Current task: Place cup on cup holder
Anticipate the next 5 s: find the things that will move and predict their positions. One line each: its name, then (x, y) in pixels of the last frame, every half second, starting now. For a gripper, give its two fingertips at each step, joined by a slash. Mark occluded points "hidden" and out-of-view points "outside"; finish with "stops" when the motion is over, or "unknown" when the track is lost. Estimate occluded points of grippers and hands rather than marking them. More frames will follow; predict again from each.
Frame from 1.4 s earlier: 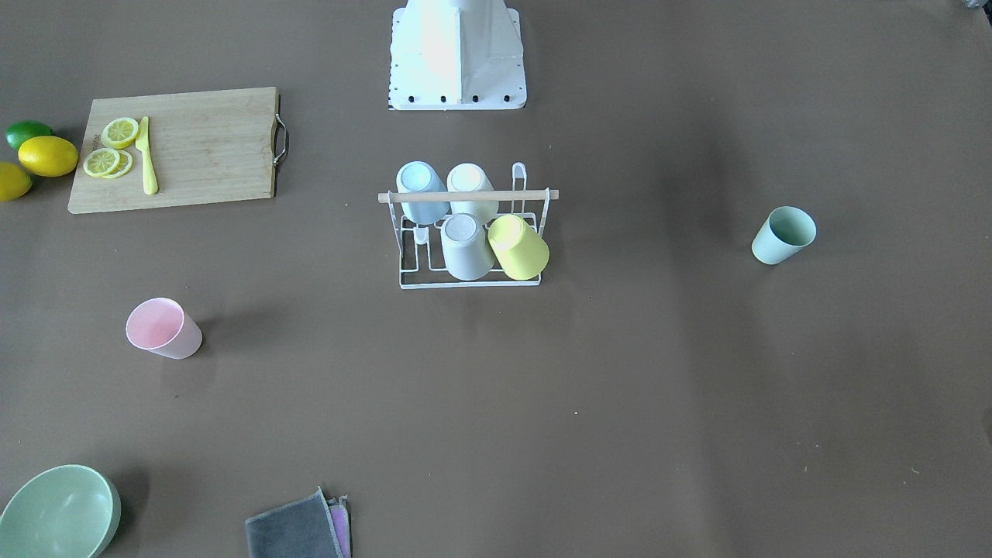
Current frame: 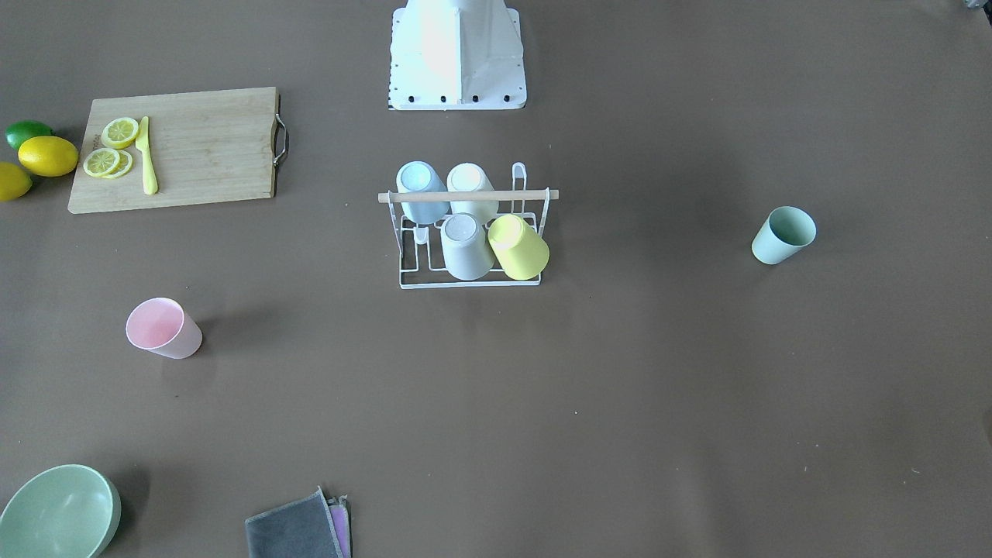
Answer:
robot's left gripper: outside outside outside outside/(938, 270) (914, 267)/(854, 269) (893, 284)/(834, 281) (881, 289)/(821, 283) (861, 283)/(804, 278) (841, 277)/(788, 275) (827, 271)/(775, 271) (819, 268)/(768, 269)
robot's right gripper: outside outside outside outside (44, 239)/outside (93, 272)/(22, 315) (126, 279)/(64, 326) (182, 296)/(134, 345) (209, 294)/(169, 342) (211, 301)/(177, 351) (202, 306)/(179, 360)

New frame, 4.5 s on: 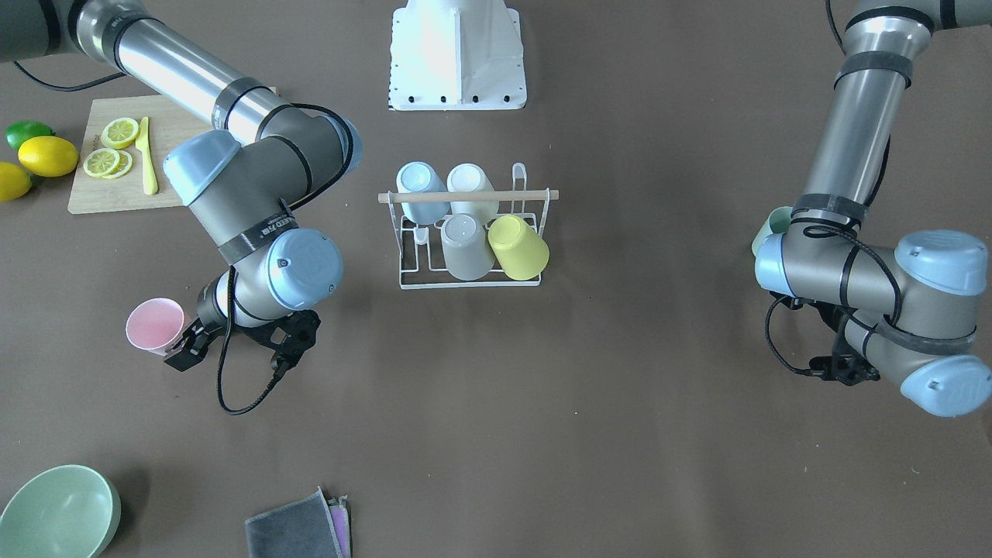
pink cup: (164, 329) (164, 329) (164, 329) (164, 329) (164, 329) (164, 329) (161, 328) (155, 327) (151, 326) stops
robot's left gripper: (828, 271)/(776, 271) (820, 268)/(769, 269) (813, 264)/(762, 265) (812, 261)/(761, 263) (810, 259)/(760, 261) (809, 255)/(758, 257) (808, 245)/(758, 247) (804, 242)/(753, 243) stops
robot's right gripper: (211, 301)/(176, 351) (202, 306)/(179, 360) (200, 306)/(184, 360) (189, 310)/(175, 365) (181, 310)/(168, 364) (178, 308)/(165, 362) (175, 308)/(162, 362) (171, 310)/(157, 364) (165, 307)/(150, 360) stops

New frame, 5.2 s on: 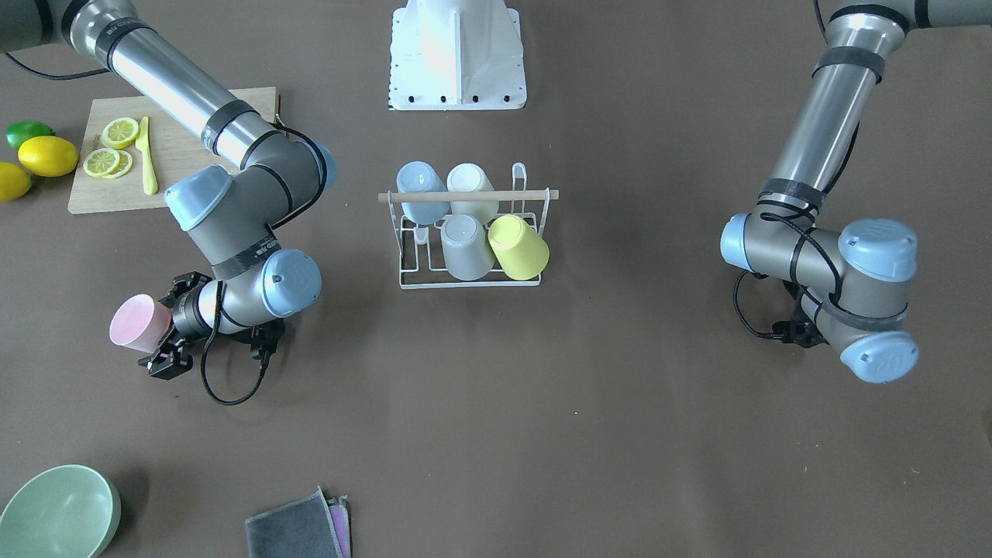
pink cup: (143, 324) (141, 324) (138, 322) (135, 321) (126, 325) (116, 331) (106, 338) (105, 340) (111, 339) (118, 337) (144, 327)
mint green cup: hidden hidden hidden hidden hidden hidden (860, 217) (832, 232) (782, 259) (733, 284) (692, 259)
robot's left gripper: (800, 239)/(750, 240) (796, 239)/(747, 240) (791, 238)/(746, 239) (785, 234)/(749, 234) (789, 219)/(751, 218) (815, 199)/(774, 196) (853, 219)/(809, 211) (869, 248)/(821, 230) (828, 301)/(782, 272) (737, 317)/(696, 281) (664, 299)/(624, 259)
robot's right gripper: (161, 307)/(147, 360) (159, 307)/(144, 360) (157, 307)/(142, 360) (151, 313)/(139, 352) (143, 317)/(131, 357) (135, 324)/(120, 365) (136, 332)/(117, 374) (122, 335)/(91, 378) (112, 334)/(77, 377) (137, 321)/(108, 365) (172, 308)/(141, 350)

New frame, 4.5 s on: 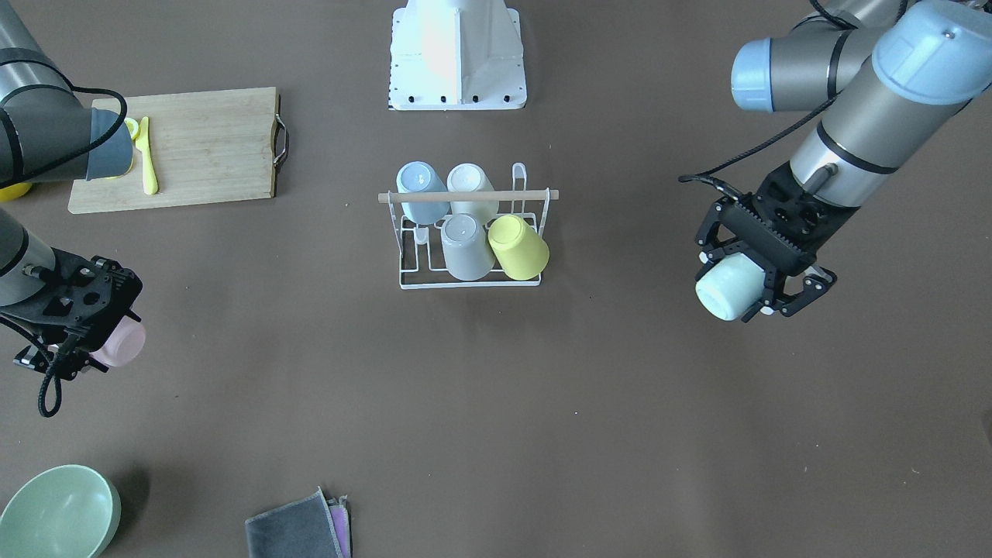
pink cup: (116, 338) (143, 328) (166, 319) (158, 315) (181, 296) (223, 268) (265, 241) (307, 226) (345, 221) (368, 216) (392, 211)
mint green cup: (735, 285) (694, 260) (652, 223) (580, 163) (546, 134) (536, 120) (527, 107) (524, 108) (527, 120) (524, 135) (522, 149)
robot's left gripper: (744, 318)/(702, 282) (665, 299)/(625, 260) (662, 262)/(618, 221) (573, 200)/(531, 163) (540, 141)/(499, 107) (528, 109)/(493, 81) (529, 119)/(494, 91) (527, 123)/(492, 96) (532, 143)/(494, 117) (524, 167)/(486, 142) (526, 177)/(489, 154)
robot's right gripper: (135, 322)/(105, 366) (170, 309)/(140, 351) (192, 302)/(163, 344) (187, 294)/(161, 338) (172, 294)/(148, 342) (204, 268)/(177, 321) (270, 235)/(242, 288) (362, 202)/(338, 253) (383, 204)/(364, 256) (397, 200)/(384, 251) (422, 195)/(416, 239)

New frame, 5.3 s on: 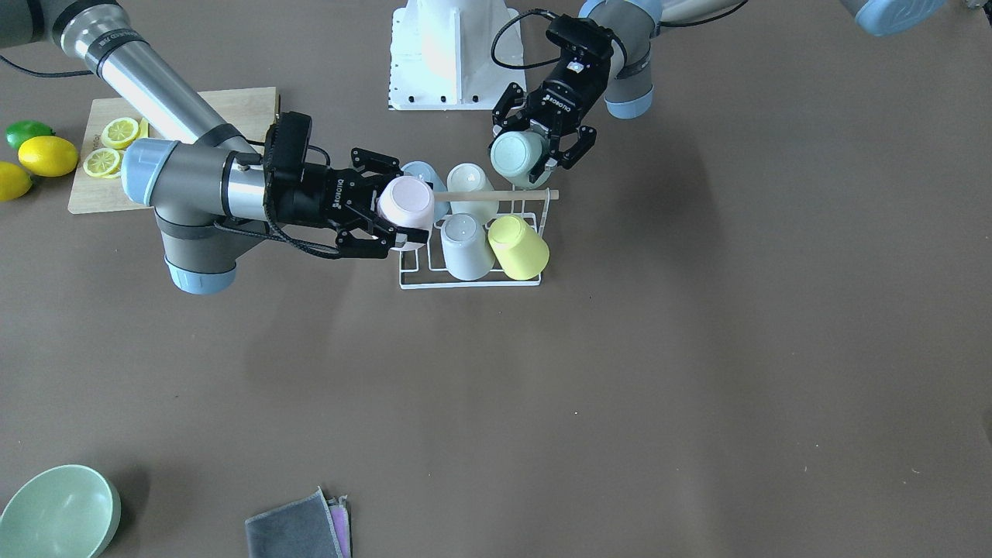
pink cup: (406, 208) (420, 216) (424, 223) (422, 224) (421, 224) (421, 232) (423, 246) stops
mint green cup: (521, 158) (521, 162) (523, 170) (525, 177) (526, 184) stops
robot's left gripper: (527, 179)/(489, 156) (528, 183)/(491, 161) (532, 191)/(495, 169) (547, 195)/(497, 165) (550, 188)/(497, 156) (573, 190)/(513, 153) (714, 313)/(637, 274) (790, 373)/(717, 331) (880, 335)/(807, 313) (988, 282)/(912, 278) outside/(986, 255)
robot's right gripper: (435, 193)/(431, 236) (448, 202)/(443, 245) (452, 210)/(448, 252) (450, 210)/(446, 252) (446, 209)/(443, 250) (441, 202)/(435, 258) (440, 203)/(434, 260) (418, 231)/(412, 292) (384, 278)/(368, 347) (338, 349)/(298, 407) (270, 409)/(208, 446)

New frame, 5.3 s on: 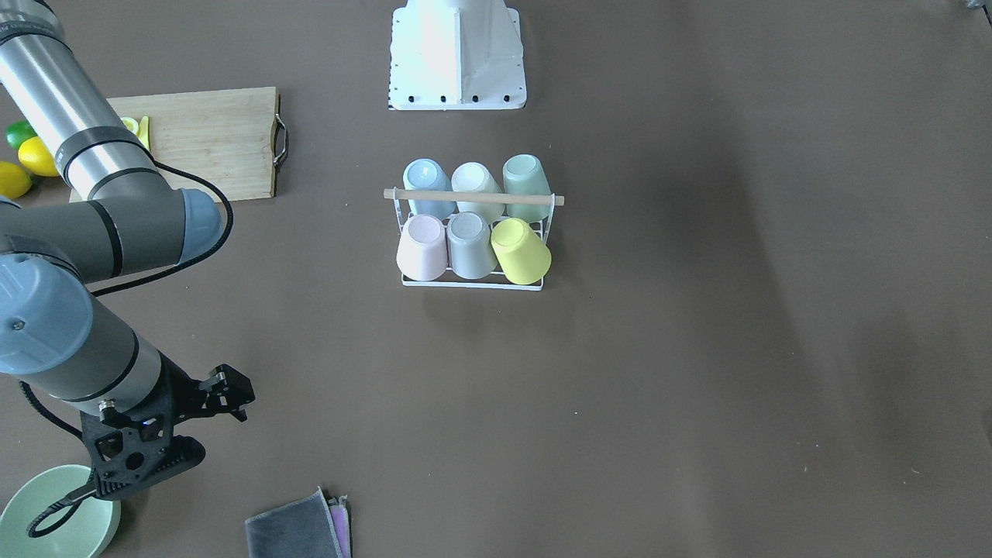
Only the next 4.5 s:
robot's right gripper: (240, 414)/(168, 446) (121, 349)/(44, 369) outside outside outside outside outside stops

